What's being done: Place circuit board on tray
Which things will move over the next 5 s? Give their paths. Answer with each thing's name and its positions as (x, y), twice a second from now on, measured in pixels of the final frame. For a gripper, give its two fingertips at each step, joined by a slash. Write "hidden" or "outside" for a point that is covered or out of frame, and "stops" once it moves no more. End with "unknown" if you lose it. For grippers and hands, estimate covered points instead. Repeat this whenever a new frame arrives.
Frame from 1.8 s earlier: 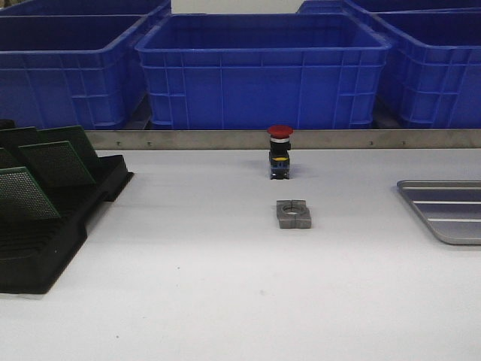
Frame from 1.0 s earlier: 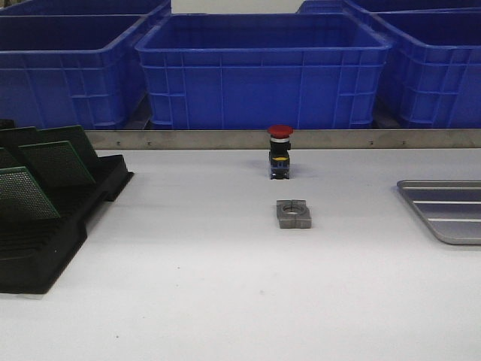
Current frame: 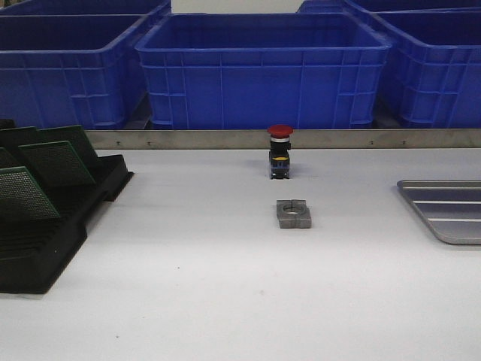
green perforated circuit board: hidden hidden hidden hidden hidden (21, 180) (94, 180) (96, 176) stops
robot's left gripper: outside outside outside outside outside (2, 157)/(1, 158) (109, 163)/(109, 165) (112, 160)/(111, 161) (112, 159)/(112, 161) stops
robot's right gripper: outside outside outside outside outside outside outside outside outside (235, 263)/(280, 205) (92, 229)/(144, 177)

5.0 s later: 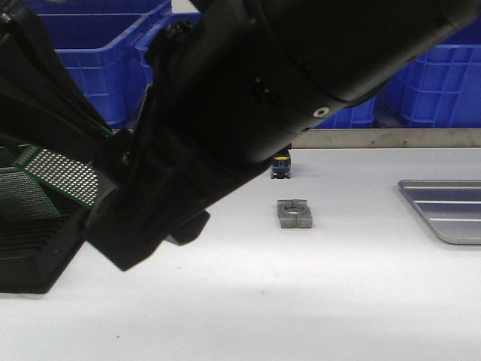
green perforated circuit board: (98, 175) (95, 164) (238, 169) (381, 175) (463, 187) (455, 202) stops
green perforated circuit board: (21, 194) (21, 194) (21, 194) (21, 194) (21, 194) (21, 194) (21, 195) (20, 196) (9, 147) (65, 103) (110, 99)
robot's left gripper: (114, 157)/(114, 158) (115, 151)/(111, 164) (101, 78)/(99, 124) (99, 76)/(98, 120) (99, 72)/(99, 115) (29, 74)/(31, 115) (14, 175)/(9, 212) (24, 204)/(23, 214) (3, 156)/(3, 157) (64, 112)/(64, 113) (117, 107)/(117, 108)
robot's right gripper: (92, 229)/(144, 177) (111, 197)/(112, 196) (187, 195)/(188, 194) (401, 162)/(402, 162) (472, 194)/(474, 195) outside outside outside outside (390, 86)/(429, 81) (196, 151)/(224, 119)

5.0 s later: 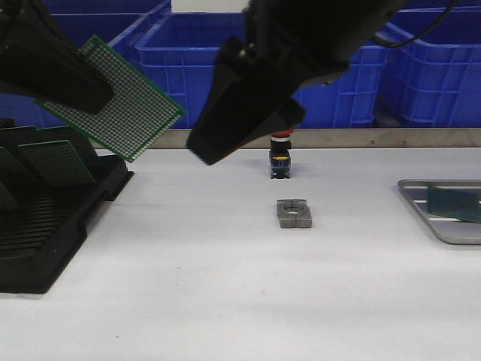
green perforated circuit board: (110, 99) (124, 119) (199, 104) (307, 115) (431, 161) (453, 183) (448, 200) stops
robot's left gripper: (117, 107)/(117, 108) (138, 126)/(138, 127) (133, 83)/(144, 121) (119, 45)/(137, 87) (119, 45)/(137, 87) (116, 37)/(136, 78) outside outside outside outside outside
robot's right gripper: (196, 151)/(224, 119) (139, 160)/(155, 141) (159, 143)/(159, 143) (360, 117)/(361, 117) (457, 193)/(457, 193) (451, 186)/outside outside outside outside outside outside

